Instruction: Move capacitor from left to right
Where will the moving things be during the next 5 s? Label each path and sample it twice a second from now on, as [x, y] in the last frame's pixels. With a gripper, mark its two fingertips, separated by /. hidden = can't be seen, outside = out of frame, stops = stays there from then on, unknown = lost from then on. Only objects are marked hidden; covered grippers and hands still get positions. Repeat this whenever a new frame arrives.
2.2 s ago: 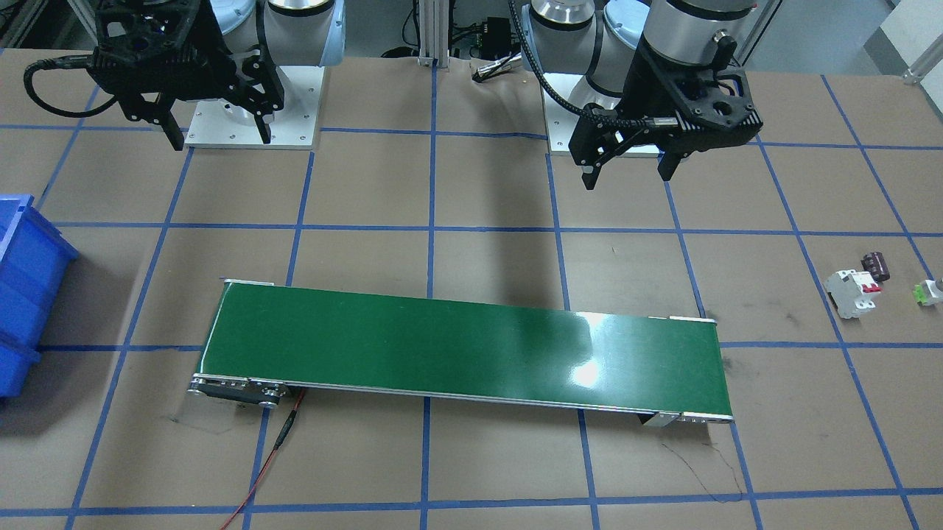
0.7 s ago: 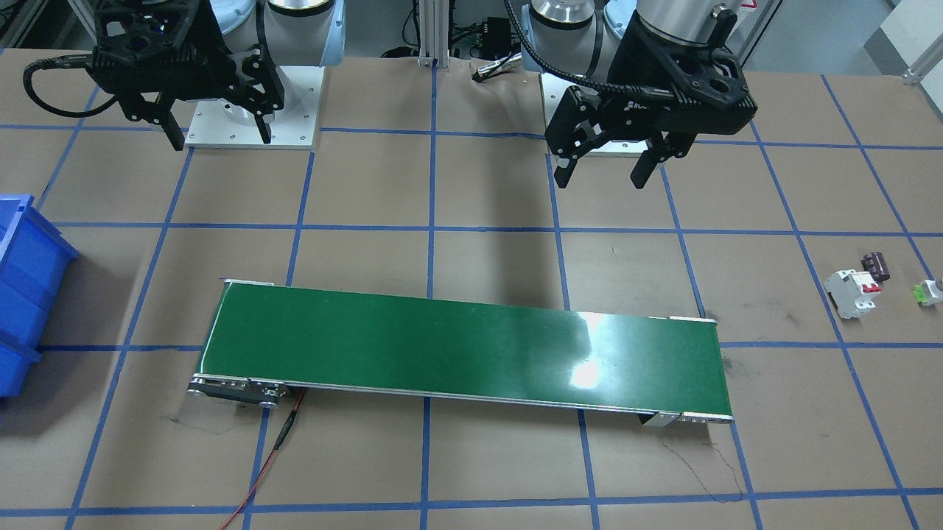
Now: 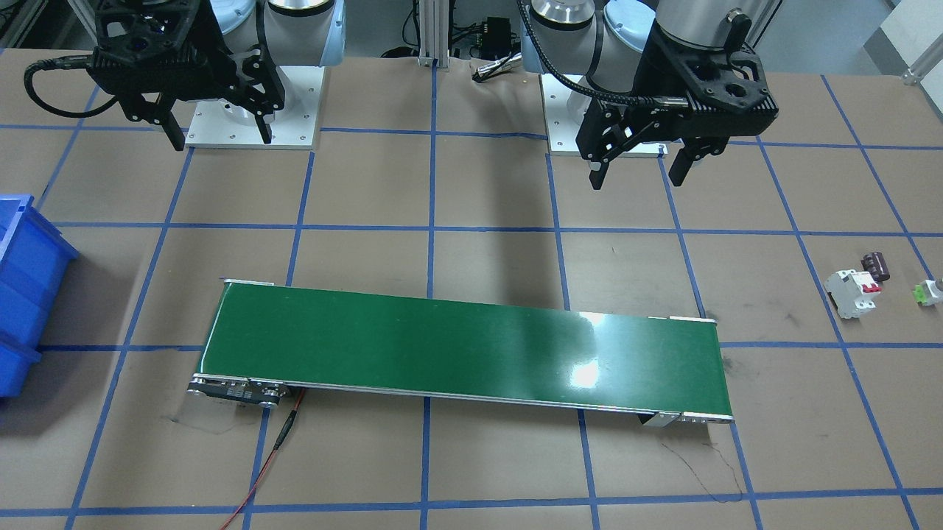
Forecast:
robot's left gripper: [670, 181]/[598, 184] [772, 176]/[704, 189] [906, 153]/[848, 175] outside/[915, 173] outside/[936, 212] outside/[936, 245] outside/[931, 258] outside/[900, 266] [923, 258]/[880, 257] [919, 262]/[876, 260] [907, 269]/[865, 267]

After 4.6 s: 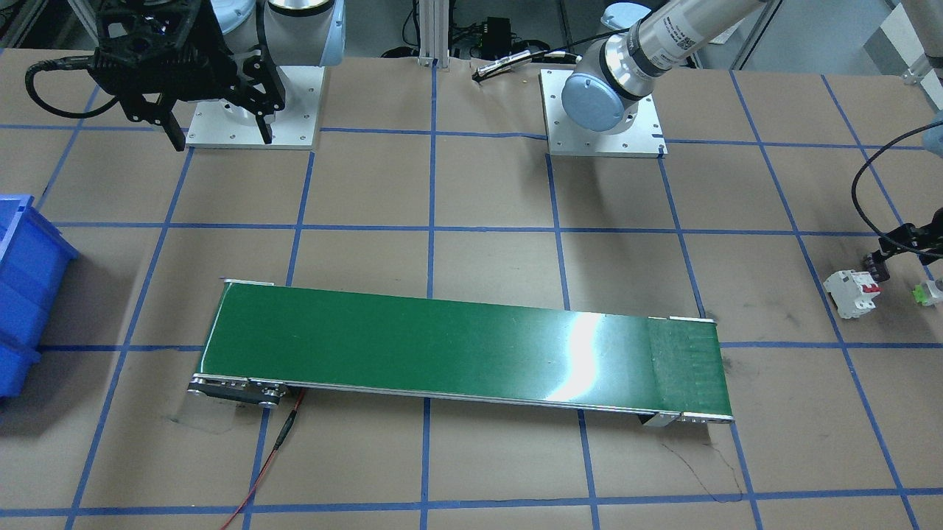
dark cylindrical capacitor: [875, 266] [878, 267] [882, 268] [887, 262] [902, 252] [925, 258] hidden hidden hidden hidden hidden
robot's left gripper: [917, 262]/[874, 261] [906, 272]/[866, 270] [899, 272]/[870, 271] [894, 271]/[879, 271] [914, 247]/[899, 247] outside/[924, 260] [858, 306]/[835, 308] [748, 337]/[725, 338] [727, 370]/[704, 367] [695, 366]/[675, 363] [678, 365]/[658, 363]

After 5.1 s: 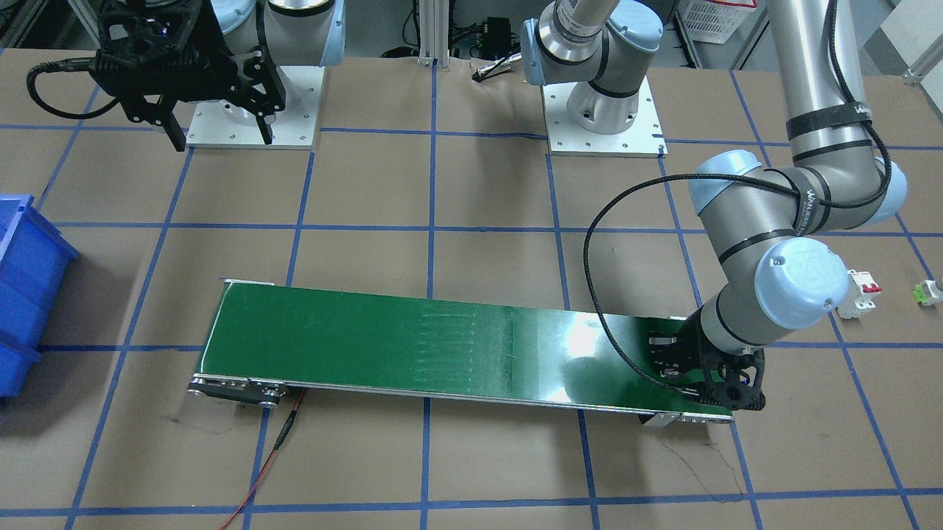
dark cylindrical capacitor: hidden hidden hidden [622, 364] [595, 362] [567, 359] [540, 356] [513, 354] [485, 352] [459, 350] [433, 348]
robot's left gripper: [677, 365]/[657, 363] [677, 369]/[654, 368] [683, 315]/[621, 314] [677, 206]/[609, 207] [655, 171]/[585, 170] [642, 176]/[571, 170] stops
robot's right gripper: [271, 143]/[191, 150] [271, 143]/[191, 150] [271, 143]/[192, 149] [270, 143]/[191, 150] [268, 147]/[189, 153] [283, 211]/[210, 217] [326, 277]/[266, 288] [318, 288]/[265, 307] [312, 302]/[261, 318] [319, 308]/[270, 323] [322, 312]/[274, 323]

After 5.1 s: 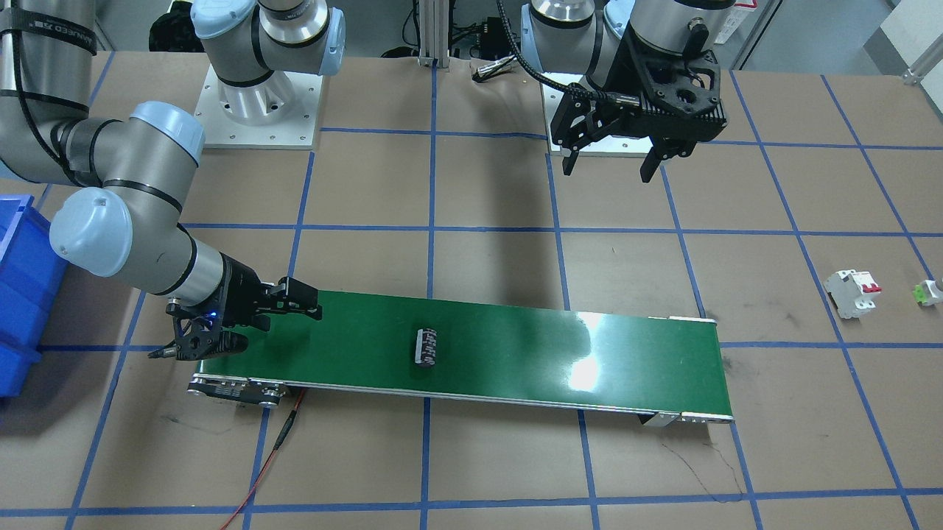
dark cylindrical capacitor: [426, 347] [397, 345] [369, 343] [345, 342] [308, 345] [270, 349] [236, 352] hidden hidden hidden hidden
robot's right gripper: [323, 313]/[275, 324] [324, 317]/[277, 326] [328, 318]/[280, 328] [352, 318]/[302, 327] [337, 325]/[290, 331] [314, 331]/[294, 334] [243, 336]/[220, 340] [52, 312]/[23, 320] outside outside outside

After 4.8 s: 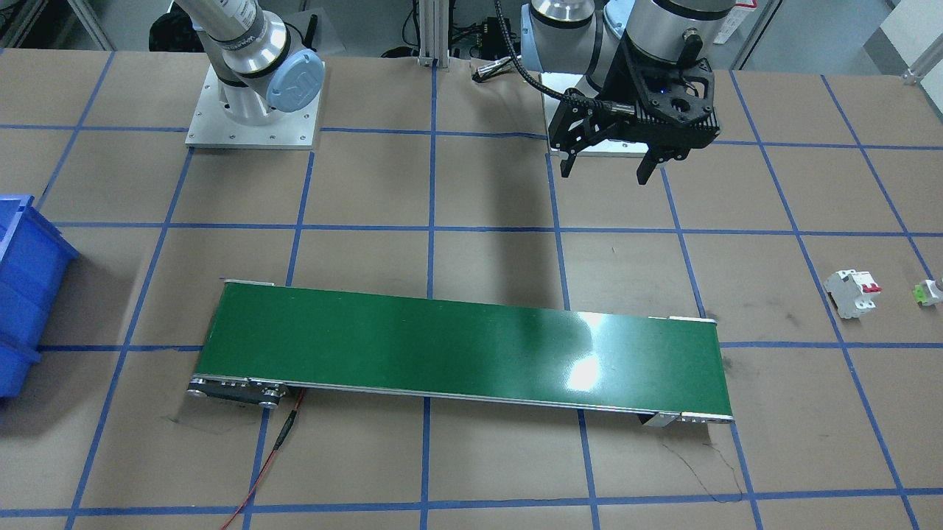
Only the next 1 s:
robot's right gripper: outside outside [171, 193]/[93, 213]

